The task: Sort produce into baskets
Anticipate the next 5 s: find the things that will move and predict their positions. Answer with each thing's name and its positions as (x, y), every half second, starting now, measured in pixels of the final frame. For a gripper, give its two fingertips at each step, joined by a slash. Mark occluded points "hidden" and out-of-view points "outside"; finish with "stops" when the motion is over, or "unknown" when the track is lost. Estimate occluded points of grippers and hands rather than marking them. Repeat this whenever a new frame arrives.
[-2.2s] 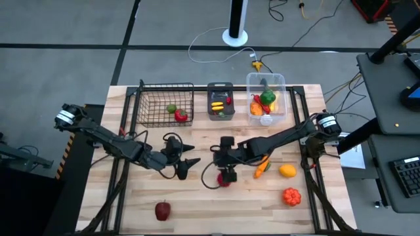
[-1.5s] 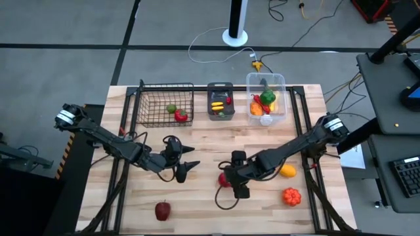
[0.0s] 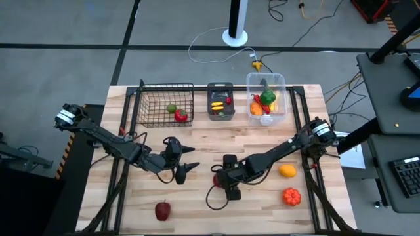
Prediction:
round red pomegranate: (220, 180) (208, 182) (205, 183) (204, 184) (203, 185) (204, 186) (219, 189) (223, 182) (218, 179) (213, 178) (198, 169)
robot's left gripper: (195, 150)/(200, 163) (196, 174)/(192, 192) (200, 180)/(196, 195) (203, 177)/(200, 193) (205, 178)/(201, 193) (205, 179)/(201, 194) (203, 183)/(201, 189) (201, 181)/(200, 183) (201, 169)/(201, 182) (199, 165)/(200, 183) (195, 164)/(196, 180)
robot's right gripper: (223, 187)/(222, 174) (212, 189)/(209, 176) (209, 189)/(205, 179) (209, 189)/(204, 179) (207, 189)/(203, 179) (208, 189)/(203, 179) (209, 188)/(205, 177) (233, 193)/(230, 179) (228, 185)/(228, 170) (219, 182)/(218, 168) (215, 182)/(212, 166)

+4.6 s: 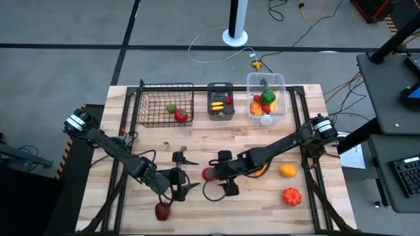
round red pomegranate: (209, 174) (195, 167) (197, 170) (189, 170) (188, 168) (187, 166) (186, 161) (185, 160) (187, 155) (190, 150) (188, 133)
robot's left gripper: (199, 165)/(200, 182) (194, 164)/(195, 179) (189, 163)/(191, 176) (188, 163)/(190, 176) (188, 162)/(190, 176) (181, 159)/(183, 173) (178, 160)/(180, 173) (179, 158)/(181, 171) (181, 160)/(184, 173) (181, 160)/(184, 172) (177, 153)/(179, 167)
robot's right gripper: (218, 184)/(216, 170) (212, 179)/(210, 164) (199, 176)/(198, 161) (196, 179)/(195, 164) (193, 175)/(192, 160) (185, 171)/(187, 156) (183, 169)/(186, 154) (184, 165)/(187, 151) (184, 167)/(187, 154) (186, 165)/(188, 155) (185, 130)/(188, 119)

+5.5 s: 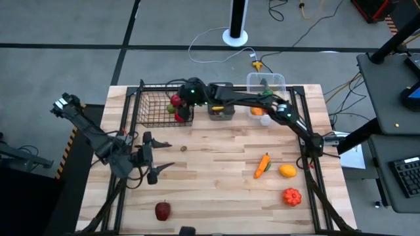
robot's left gripper: (172, 147)/(175, 163) (165, 140)/(169, 155) (165, 140)/(170, 154) (165, 142)/(170, 156) (168, 151)/(174, 164) (171, 153)/(179, 162) (163, 147)/(172, 153) (159, 141)/(169, 147) (163, 142)/(172, 148) (165, 143)/(169, 146) (168, 146)/(170, 148)
robot's right gripper: (174, 106)/(177, 96) (178, 105)/(182, 96) (178, 106)/(183, 95) (184, 105)/(188, 93) (206, 120)/(209, 105) (222, 134)/(224, 118) (224, 136)/(227, 121) stops

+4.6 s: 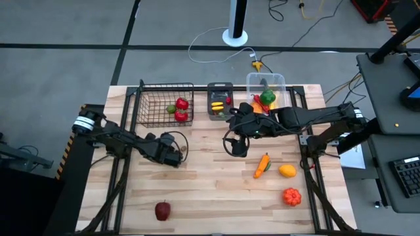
robot's left gripper: (165, 143)/(169, 146) (170, 148)/(173, 150) (198, 130)/(200, 134) (213, 108)/(215, 111) (216, 103)/(218, 106) (220, 102)/(222, 105) (218, 100)/(222, 105) (215, 110)/(219, 117) (197, 138)/(199, 147) (183, 151)/(184, 160) (171, 148)/(175, 156)
robot's right gripper: (224, 138)/(226, 123) (224, 138)/(226, 123) (230, 142)/(232, 127) (243, 143)/(245, 127) (242, 143)/(244, 128) (242, 144)/(245, 128) (242, 144)/(245, 129) (242, 145)/(246, 130) (242, 159)/(244, 145) (250, 171)/(250, 157) (257, 174)/(253, 160)

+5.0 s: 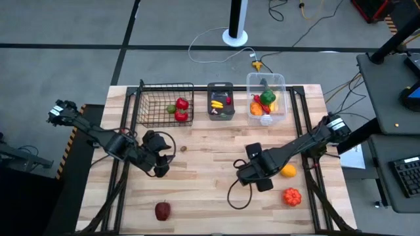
orange carrot: hidden hidden hidden hidden (211, 149) (223, 99) (237, 94) (251, 102) (266, 110) hidden hidden
robot's left gripper: (171, 148)/(175, 156) (172, 149)/(175, 157) (172, 148)/(175, 156) (172, 147)/(176, 155) (173, 145)/(177, 153) (174, 146)/(178, 153) (174, 145)/(178, 152) (174, 145)/(178, 152) (174, 145)/(178, 152) (175, 158)/(178, 166) (165, 186)/(168, 194)
robot's right gripper: (257, 174)/(253, 160) (262, 173)/(257, 161) (259, 172)/(255, 163) (250, 166)/(249, 163) (212, 157)/(211, 154) (215, 96)/(216, 94) (263, 78)/(265, 77) (265, 86)/(268, 85) (264, 87)/(269, 85) (260, 89)/(265, 86) (246, 113)/(250, 108)

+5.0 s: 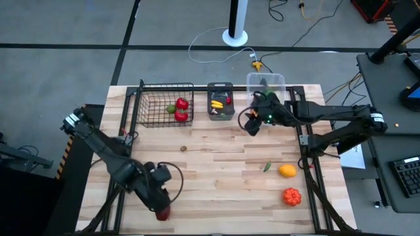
robot's left gripper: (165, 186)/(168, 194) (157, 202)/(166, 206) (152, 213)/(168, 218) (152, 212)/(167, 217) (152, 214)/(168, 219) (155, 217)/(172, 222) (152, 211)/(169, 215) (154, 210)/(170, 213) (156, 209)/(172, 212) (159, 210)/(171, 213) (176, 186)/(188, 195)
robot's right gripper: (246, 113)/(250, 108) (244, 118)/(247, 113) (243, 124)/(246, 118) (248, 126)/(250, 119) (250, 117)/(252, 110) (251, 120)/(253, 113) (251, 120)/(252, 113) (250, 120)/(252, 113) (251, 121)/(252, 114) (251, 123)/(253, 116) (247, 124)/(249, 117)

